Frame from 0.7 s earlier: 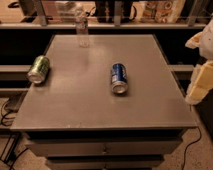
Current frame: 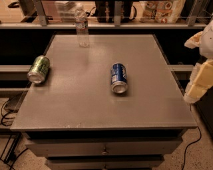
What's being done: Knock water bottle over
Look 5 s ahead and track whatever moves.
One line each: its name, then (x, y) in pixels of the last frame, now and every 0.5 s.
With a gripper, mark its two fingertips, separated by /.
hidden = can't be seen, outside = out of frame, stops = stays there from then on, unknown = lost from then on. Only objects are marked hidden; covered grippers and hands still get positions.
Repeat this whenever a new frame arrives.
robot gripper with yellow fingers: (189, 100)/(185, 44) (179, 91)/(180, 43) (163, 79)/(171, 42) (145, 67)/(157, 40) (136, 62)/(150, 38) (129, 58)/(144, 36) (114, 48)/(130, 32) (99, 38)/(115, 28) (89, 35)/(106, 27) (82, 34)/(99, 26) (76, 30)/(92, 24)

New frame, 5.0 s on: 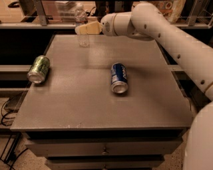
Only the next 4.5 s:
clear plastic water bottle: (82, 27) (82, 27) (82, 27) (82, 27) (82, 27) (83, 27) (90, 28) (99, 30) (107, 36) (108, 41)
robot gripper with yellow fingers: (76, 30)/(92, 24) (72, 28)/(87, 22) (70, 26)/(84, 21) (65, 25)/(79, 20) (62, 23)/(73, 20) (67, 22)/(75, 18) (76, 25)/(81, 20) (85, 30)/(89, 25) (93, 39)/(96, 33) (95, 47)/(97, 39)

